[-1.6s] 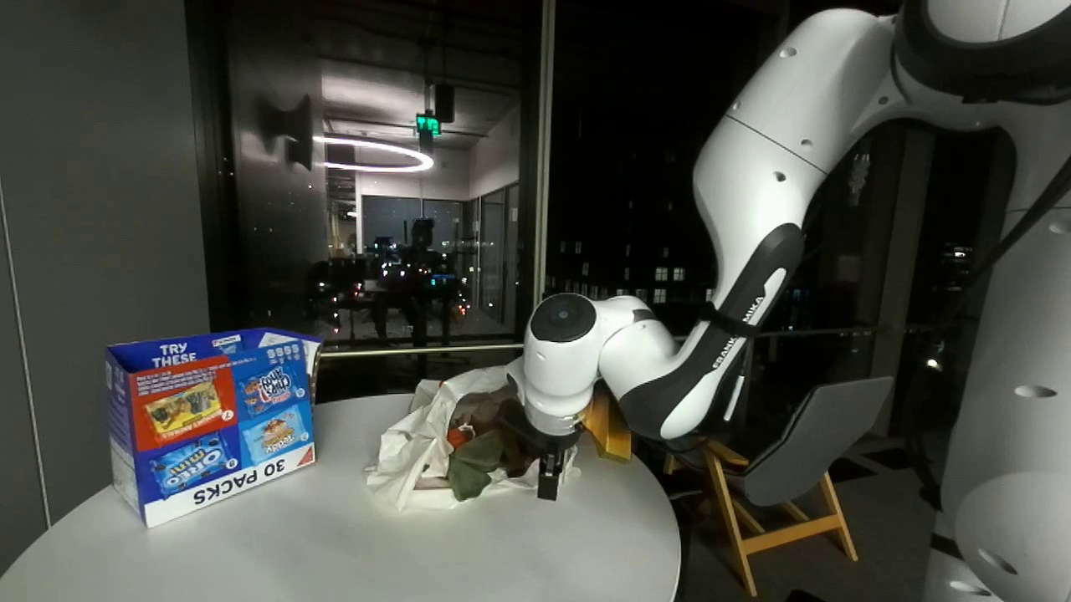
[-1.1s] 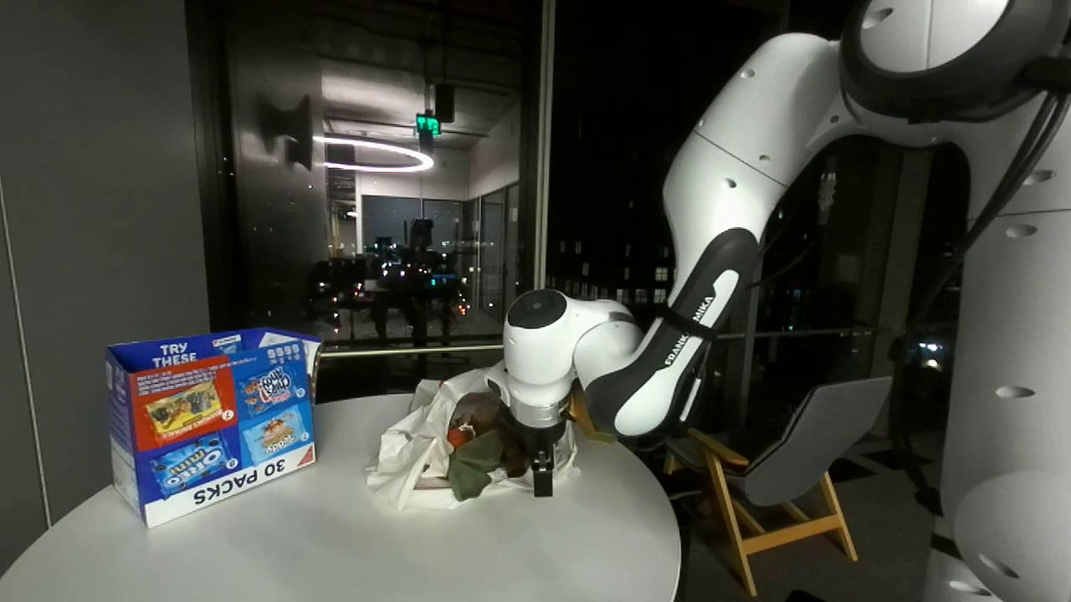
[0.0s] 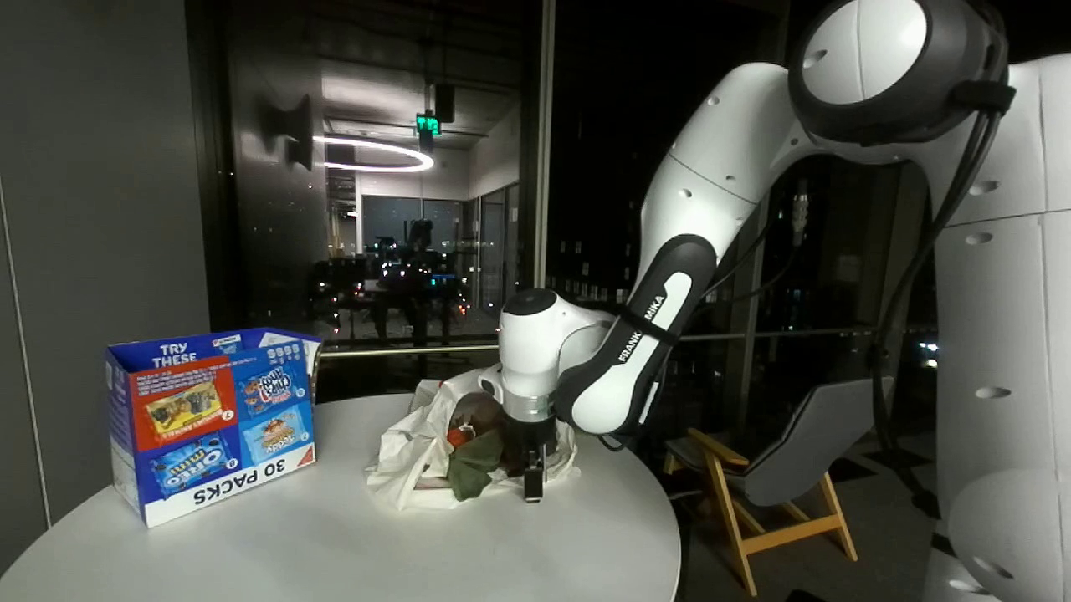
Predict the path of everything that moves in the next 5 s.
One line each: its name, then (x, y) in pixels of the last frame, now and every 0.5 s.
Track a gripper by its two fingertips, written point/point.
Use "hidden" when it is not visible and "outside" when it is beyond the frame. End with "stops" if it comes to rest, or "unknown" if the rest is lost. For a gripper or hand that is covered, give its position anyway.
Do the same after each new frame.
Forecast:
gripper: (529, 455)/(532, 497) (538, 450)/(542, 489) (535, 457)/(546, 493) (531, 464)/(543, 491) (531, 470)/(535, 477) (530, 467)/(531, 471) (535, 461)/(537, 467) (538, 451)/(552, 476) (551, 434)/(580, 462) stops

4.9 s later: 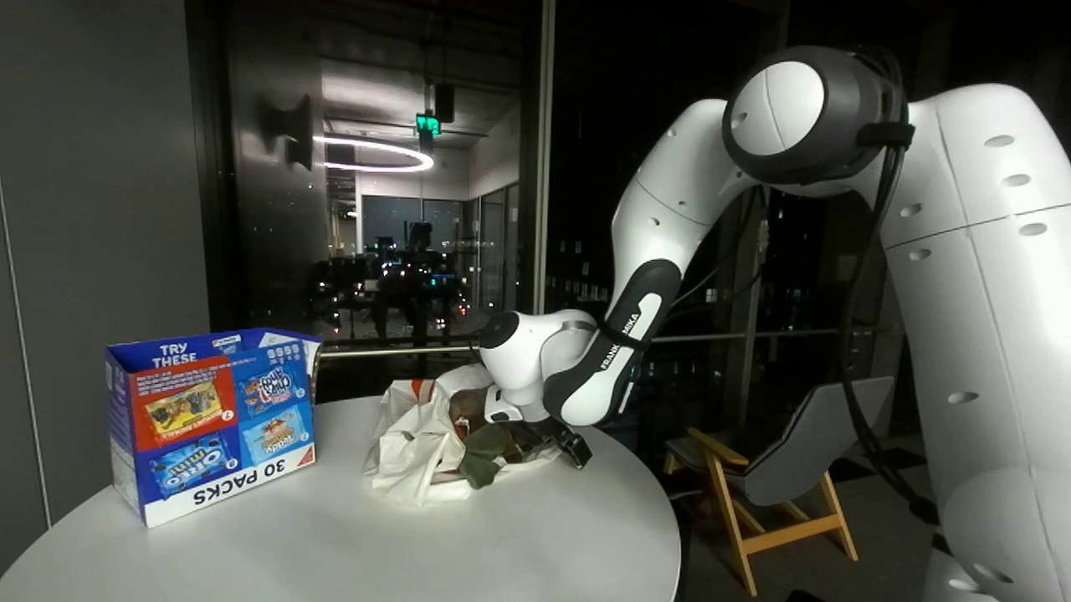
white and orange plastic bag: (462, 436) (460, 436) (457, 436) (455, 436) (455, 436) (455, 435) (458, 434) (468, 430) (477, 427) (477, 442) (474, 460)
brown and green plush toy: (489, 435) (485, 435) (481, 435) (475, 435) (459, 437) (443, 440) (437, 441) (453, 437) (462, 432) (472, 440) (483, 450)
gripper: (549, 438)/(580, 461) (552, 441)/(569, 454) (555, 448)/(558, 449) (548, 450)/(551, 453) (540, 465)/(543, 468) (520, 455)/(522, 458) (494, 415)/(496, 418) (523, 394)/(525, 397) (522, 364)/(524, 368) (512, 313)/(513, 318) (520, 413)/(522, 419)

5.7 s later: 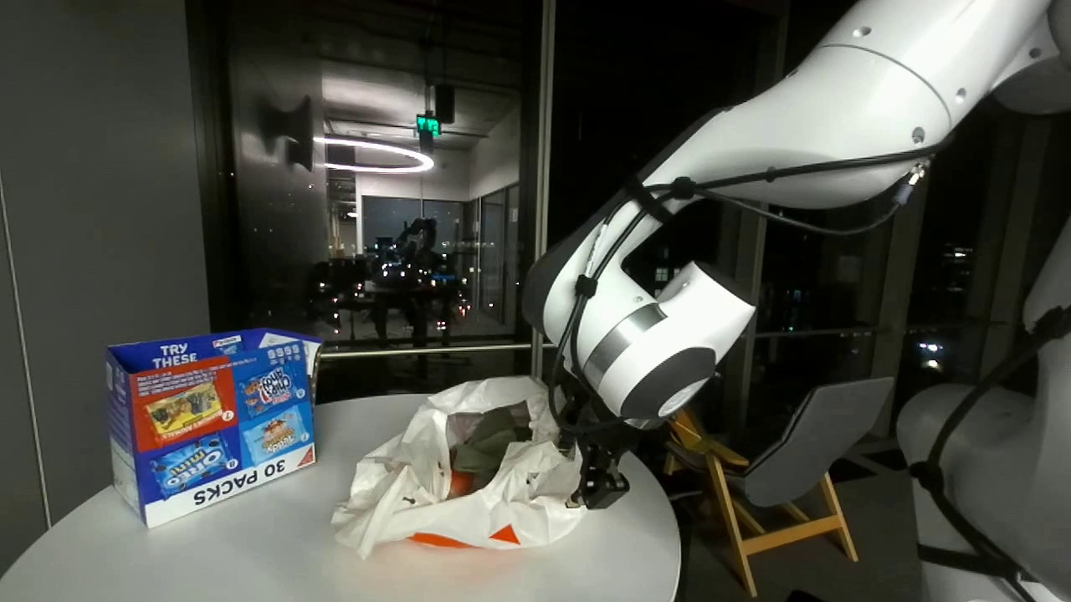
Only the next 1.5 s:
gripper: (554, 457)/(570, 500) (560, 433)/(585, 495) (551, 407)/(578, 474) (548, 413)/(577, 482)

